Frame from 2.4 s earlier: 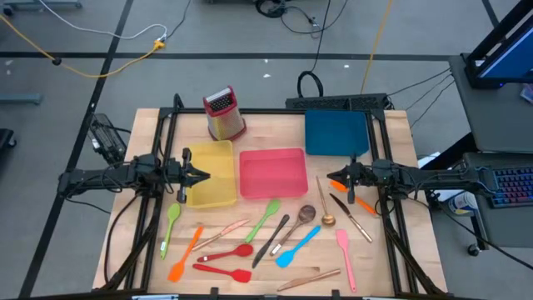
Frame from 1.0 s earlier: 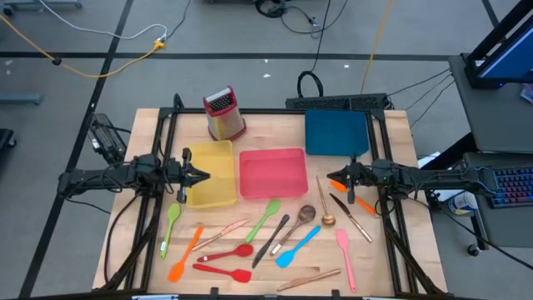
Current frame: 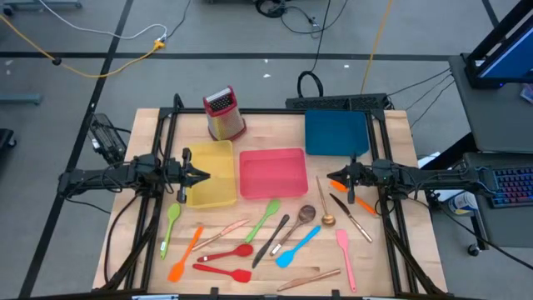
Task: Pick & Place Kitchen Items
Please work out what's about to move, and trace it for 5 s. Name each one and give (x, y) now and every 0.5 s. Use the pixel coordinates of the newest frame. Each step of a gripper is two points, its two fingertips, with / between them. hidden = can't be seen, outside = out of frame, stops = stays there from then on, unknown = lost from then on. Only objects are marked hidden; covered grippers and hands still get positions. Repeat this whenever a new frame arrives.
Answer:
robot's right gripper: (328, 177)/(328, 176) (328, 177)/(328, 176) (328, 177)/(328, 176) (328, 177)/(328, 176) (328, 177)/(328, 176) (327, 170)/(327, 170) (334, 161)/(334, 161) (336, 160)/(336, 159) (331, 165)/(332, 158) (329, 166)/(330, 159) (328, 159)/(329, 153)

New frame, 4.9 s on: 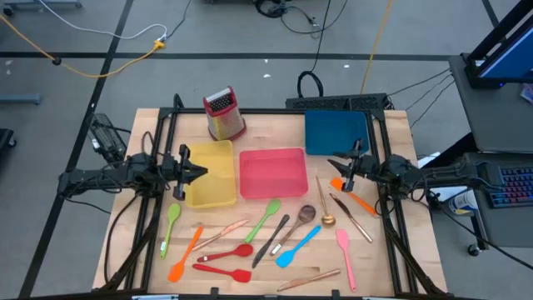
red spoon: (228, 253) (228, 253) (228, 253) (228, 253) (228, 253) (228, 253) (228, 253) (229, 253) (231, 252) (233, 252) (238, 242)
robot's left gripper: (207, 169)/(207, 171) (200, 161)/(200, 168) (217, 159)/(216, 168) (241, 183)/(240, 192) (246, 209)/(244, 218) (245, 229)/(245, 237) (242, 243)/(243, 251) (228, 251)/(230, 258) (230, 249)/(232, 256) (234, 249)/(234, 251) (239, 235)/(239, 237)

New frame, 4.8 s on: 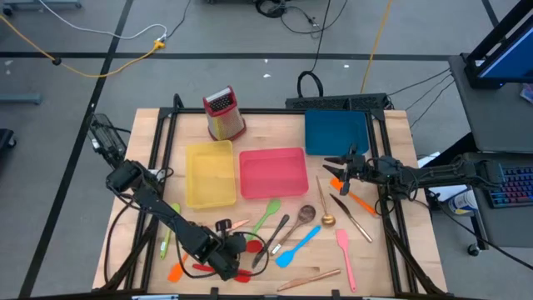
red spoon: (238, 251) (237, 230) (226, 197) (213, 175) stops
robot's left gripper: (241, 246)/(241, 247) (239, 224)/(240, 226) (226, 190)/(227, 192) (213, 169)/(215, 171) (215, 166)/(217, 166) (212, 169)/(214, 170) (212, 171)/(214, 172) (209, 171)/(213, 172) (211, 173)/(215, 174) (207, 169)/(211, 171) (207, 169)/(211, 171)

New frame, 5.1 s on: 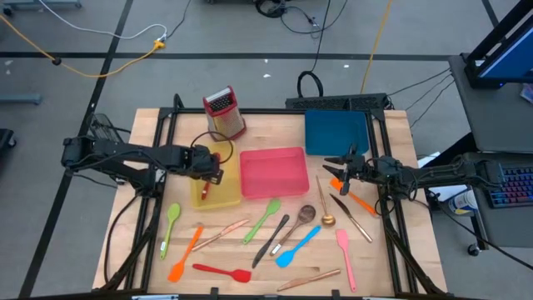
robot's left gripper: (206, 171)/(210, 173) (196, 178)/(200, 180) (188, 188)/(193, 190) (179, 206)/(184, 208) (168, 222)/(173, 224) (166, 224)/(171, 227) (165, 224)/(169, 227) (165, 224)/(169, 226) (164, 224)/(168, 226) (168, 223)/(172, 224) (172, 223)/(176, 224)

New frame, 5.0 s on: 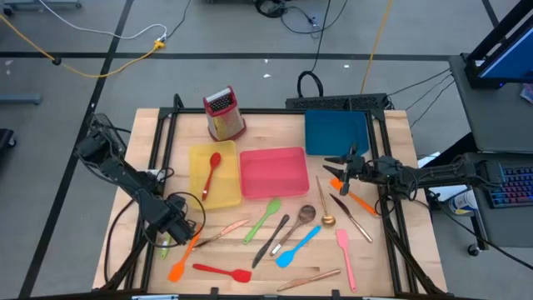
green spoon: (171, 228) (173, 228) (174, 227) (175, 223) (178, 214) (182, 202) (187, 191) (198, 177) (208, 164) (216, 159) (222, 163)
robot's left gripper: (172, 223)/(176, 224) (174, 222)/(178, 224) (176, 223)/(177, 223) (172, 219)/(174, 220) (169, 210)/(170, 210) (179, 197)/(180, 198) (186, 185)/(188, 186) (197, 174)/(199, 174) (208, 160)/(210, 161) (219, 157)/(221, 157) (221, 166)/(223, 167)

